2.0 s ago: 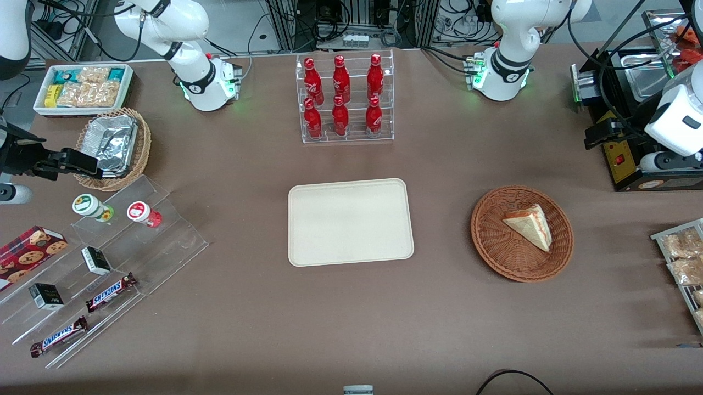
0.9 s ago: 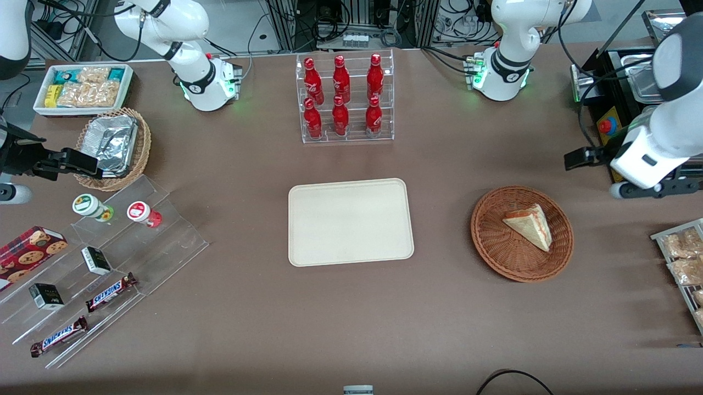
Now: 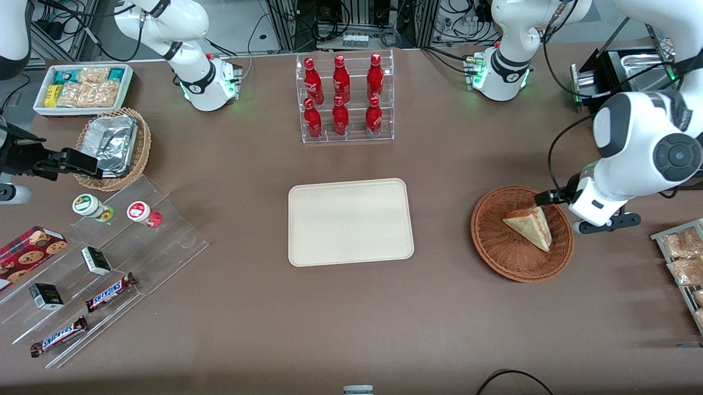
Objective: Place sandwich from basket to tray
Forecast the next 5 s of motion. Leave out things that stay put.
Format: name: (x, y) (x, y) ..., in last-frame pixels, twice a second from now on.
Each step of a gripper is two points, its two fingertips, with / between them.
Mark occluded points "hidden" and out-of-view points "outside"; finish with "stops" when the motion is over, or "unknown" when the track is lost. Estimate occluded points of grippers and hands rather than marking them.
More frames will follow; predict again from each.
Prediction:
gripper: (540, 202)/(574, 196) (533, 213)/(561, 199) (535, 221)/(554, 197) (532, 221)/(548, 197) (531, 221)/(548, 197) (529, 220)/(546, 197) (528, 222)/(545, 199) (525, 227)/(541, 205) (527, 222)/(534, 212) (534, 216)/(537, 212) (524, 217)/(527, 213)

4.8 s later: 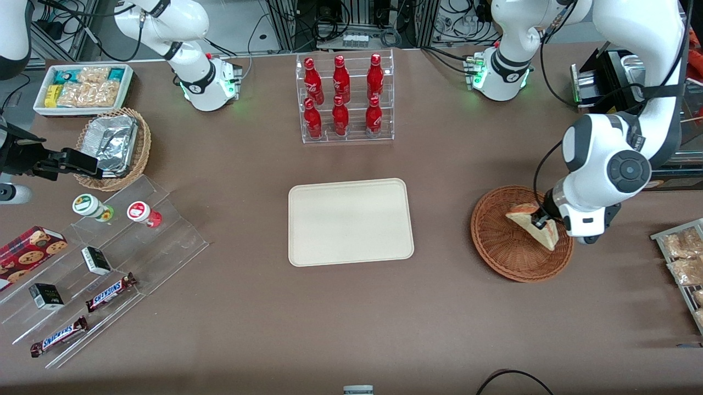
triangular sandwich: (535, 225) (501, 229) (444, 230) (407, 225) (370, 220) (358, 217) stops
gripper: (535, 216)/(538, 212) (500, 219)/(504, 215) (436, 215)/(441, 213) (388, 211)/(393, 210) (366, 203)/(371, 203) (355, 203)/(360, 202) (355, 202)/(360, 202) (356, 206)/(360, 205) stops

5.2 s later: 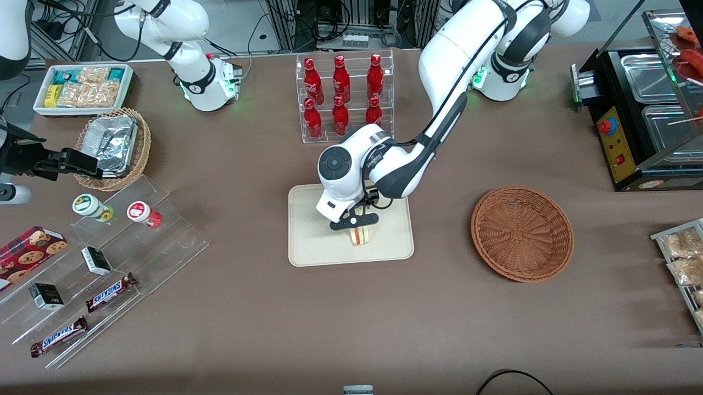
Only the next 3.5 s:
gripper: (348, 210)/(366, 206) (336, 211)/(367, 205) (337, 206)/(369, 201) (383, 222)/(418, 213) (449, 221)/(487, 216) (531, 211)/(570, 210) (555, 184)/(597, 182) (582, 162)/(625, 157)

